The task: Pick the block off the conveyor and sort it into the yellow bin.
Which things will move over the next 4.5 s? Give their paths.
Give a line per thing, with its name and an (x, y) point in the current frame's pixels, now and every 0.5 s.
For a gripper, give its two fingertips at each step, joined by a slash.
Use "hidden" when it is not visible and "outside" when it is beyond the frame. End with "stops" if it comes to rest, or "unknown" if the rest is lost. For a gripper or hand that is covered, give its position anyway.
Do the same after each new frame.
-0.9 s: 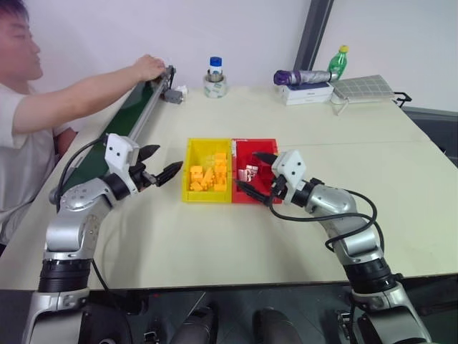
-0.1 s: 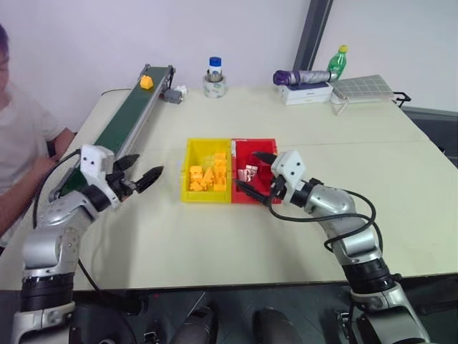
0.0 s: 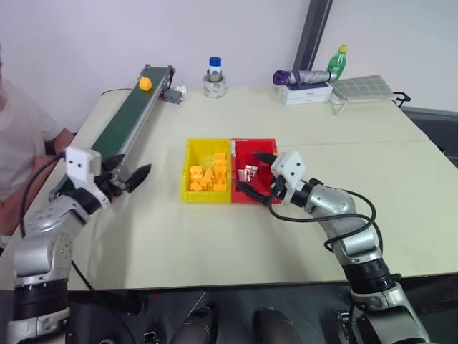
yellow-orange block: (145, 84) (141, 91) (135, 100) (129, 109) (123, 118) (117, 129) (110, 140) (105, 147) (168, 144) (197, 162)
left gripper: (125, 154)/(151, 164) (71, 158)/(104, 163) (71, 156)/(104, 159) (70, 154)/(104, 155) (72, 152)/(105, 152) (79, 149)/(110, 149) (87, 145)/(115, 147) (94, 144)/(115, 146) (163, 138)/(178, 141) (191, 134)/(213, 143)
right gripper: (252, 153)/(234, 180) (250, 154)/(233, 181) (248, 154)/(231, 181) (246, 154)/(229, 181) (245, 154)/(227, 181) (244, 156)/(227, 184) (243, 157)/(226, 186) (242, 158)/(226, 187) (243, 157)/(226, 186) (247, 156)/(229, 185)

